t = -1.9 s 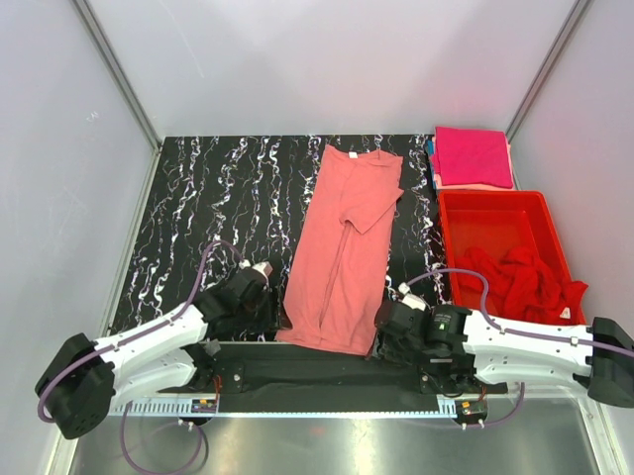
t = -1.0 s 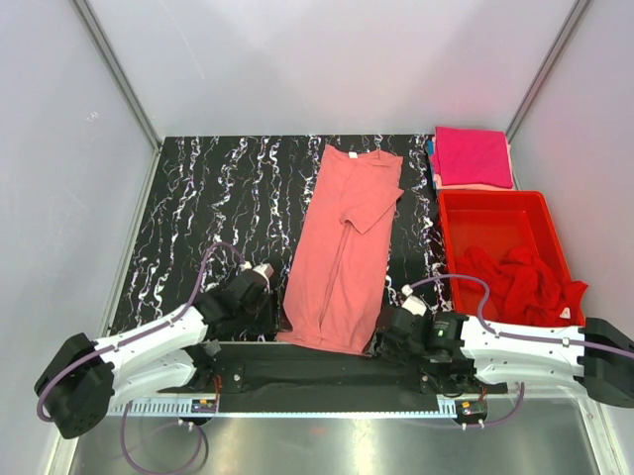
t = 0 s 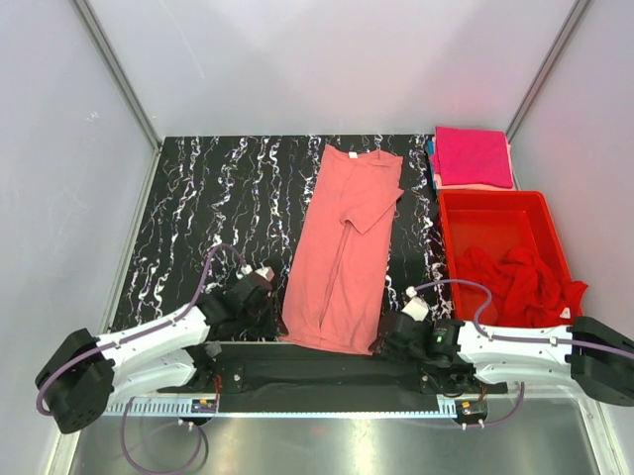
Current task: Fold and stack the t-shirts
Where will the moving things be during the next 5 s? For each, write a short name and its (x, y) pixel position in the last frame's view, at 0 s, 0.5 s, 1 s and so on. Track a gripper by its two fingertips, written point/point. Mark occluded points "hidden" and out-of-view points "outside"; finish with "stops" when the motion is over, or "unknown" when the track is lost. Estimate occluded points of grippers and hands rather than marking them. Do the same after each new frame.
salmon pink t-shirt: (344, 252) (348, 258) (353, 258) (355, 248) (357, 236) (357, 226) stops
robot's left gripper: (281, 333)/(286, 332) (286, 339)/(286, 339) (301, 334)/(301, 334) (311, 307)/(311, 307) (314, 265)/(314, 265) (315, 232)/(315, 232) (316, 214)/(316, 214) (314, 211)/(320, 209) (298, 203)/(313, 200) (309, 222)/(313, 223) (317, 216)/(326, 218)
robot's right gripper: (371, 349)/(373, 350) (381, 353)/(381, 353) (394, 356)/(394, 356) (396, 340)/(396, 340) (398, 291)/(398, 291) (401, 254)/(401, 254) (398, 233)/(398, 233) (399, 227)/(402, 228) (397, 226)/(407, 228) (399, 232)/(402, 232) (397, 231)/(406, 233)

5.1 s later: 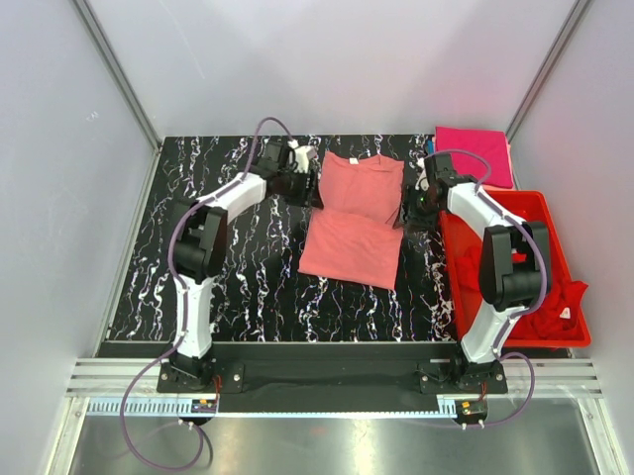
salmon pink t-shirt: (356, 222) (356, 222) (356, 222) (356, 222) (356, 222) (356, 219) (356, 215) (356, 209) stops
robot's left gripper: (311, 205)/(322, 207) (303, 204)/(315, 207) (307, 210)/(318, 212) (312, 210)/(321, 212) (316, 210)/(325, 213) (321, 210)/(321, 210) (319, 192)/(319, 192) (321, 188)/(321, 188) (317, 188)/(318, 188) (301, 185)/(317, 185) (304, 230)/(320, 230)
robot's right gripper: (395, 227)/(408, 230) (396, 231)/(406, 234) (393, 231)/(401, 234) (393, 231)/(398, 233) (393, 231)/(398, 233) (395, 229)/(395, 229) (396, 214)/(396, 214) (397, 214)/(397, 214) (396, 200)/(396, 200) (402, 199)/(415, 203) (391, 245)/(400, 249)

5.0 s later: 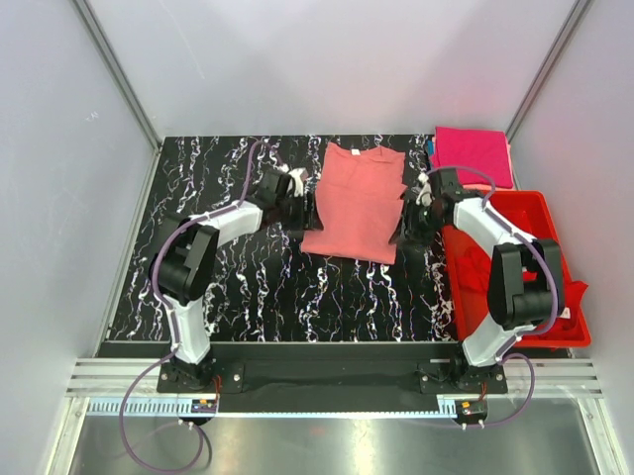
salmon pink t-shirt: (357, 205) (357, 205) (357, 205) (354, 209) (338, 226) (336, 237) stops
robot's left gripper: (307, 227)/(322, 227) (293, 235)/(312, 233) (302, 246)/(308, 245) (307, 249)/(307, 249) (293, 275)/(293, 275) (275, 286)/(292, 283) (304, 242)/(313, 241) (293, 235)/(306, 231) (279, 280)/(298, 278) (281, 299)/(300, 294) (291, 298)/(292, 298)
robot's right gripper: (391, 242)/(400, 246) (392, 249)/(402, 253) (388, 256)/(399, 262) (388, 262)/(390, 263) (388, 269)/(388, 269) (386, 289)/(391, 291) (392, 284)/(393, 285) (389, 293)/(396, 295) (383, 285)/(398, 292) (376, 292)/(390, 299) (384, 297)/(384, 297)

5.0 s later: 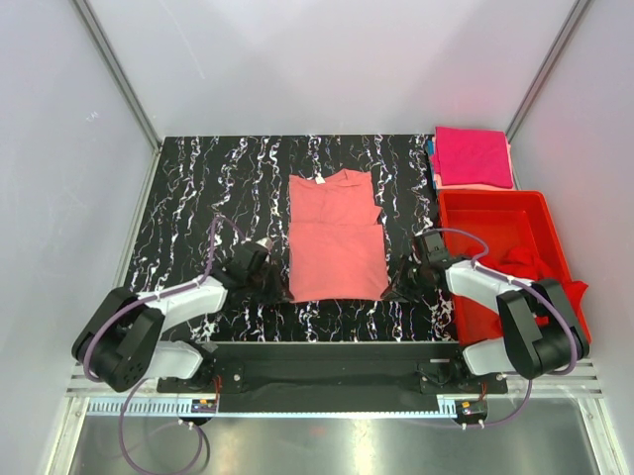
salmon pink t-shirt: (336, 237) (335, 244) (335, 234) (336, 216) (336, 202) (337, 203) (335, 204) (330, 210) (319, 217) stops
robot's left gripper: (290, 298)/(292, 298) (288, 296)/(288, 296) (285, 258)/(285, 258) (285, 188)/(285, 188) (294, 163)/(294, 163) (282, 160)/(292, 151) (300, 196)/(313, 190) (288, 219)/(302, 213) (276, 214)/(293, 206) (282, 204)/(296, 195) (265, 199)/(282, 191)
robot's right gripper: (384, 297)/(384, 297) (383, 300)/(383, 300) (384, 256)/(384, 256) (387, 193)/(387, 193) (380, 175)/(380, 175) (377, 161)/(392, 168) (379, 202)/(392, 207) (375, 221)/(377, 222) (372, 222)/(374, 224) (354, 184)/(356, 186) (351, 184)/(358, 190)

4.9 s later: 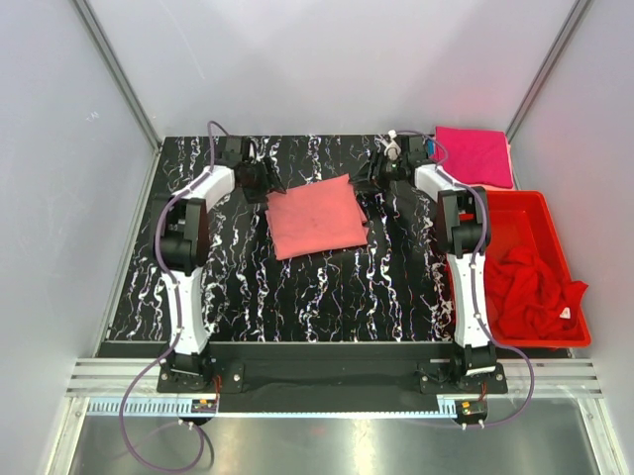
salmon pink t-shirt: (316, 218) (317, 218) (320, 221) (321, 235) stops
robot's left gripper: (268, 200)/(284, 192) (266, 234)/(284, 228) (283, 228)/(284, 228) (271, 217)/(287, 212) (274, 214)/(291, 211) (283, 249)/(300, 244) (280, 237)/(298, 232) (275, 217)/(294, 213) (273, 238)/(291, 233) stops
robot's right gripper: (349, 183)/(356, 189) (354, 203)/(366, 207) (357, 226)/(358, 227) (353, 235)/(367, 240) (361, 211)/(377, 216) (363, 233)/(377, 240) (349, 250)/(356, 254) (362, 222)/(382, 233) (360, 213)/(379, 226) (355, 215)/(374, 228) (350, 218)/(367, 231)

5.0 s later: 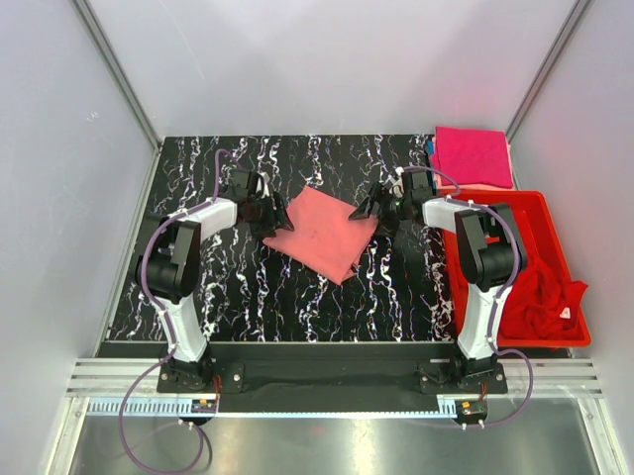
salmon pink t-shirt: (320, 234) (320, 234) (320, 234) (333, 222) (366, 190) (376, 183) (379, 184) (379, 184) (379, 184) (357, 190) (340, 194)
robot's left gripper: (276, 235)/(293, 229) (276, 234)/(293, 228) (273, 237)/(291, 230) (256, 229)/(276, 223) (256, 236)/(278, 233) (275, 232)/(294, 226) (303, 206)/(321, 200) (313, 200)/(330, 193) (326, 200)/(334, 196) (297, 205)/(297, 205) (285, 203)/(285, 203)
robot's right gripper: (350, 219)/(367, 231) (356, 232)/(360, 235) (354, 223)/(354, 223) (359, 211)/(359, 211) (392, 168)/(392, 168) (406, 174)/(412, 175) (416, 159)/(433, 165) (412, 155)/(429, 166) (411, 159)/(427, 169) (380, 174)/(400, 187) (373, 182)/(393, 198)

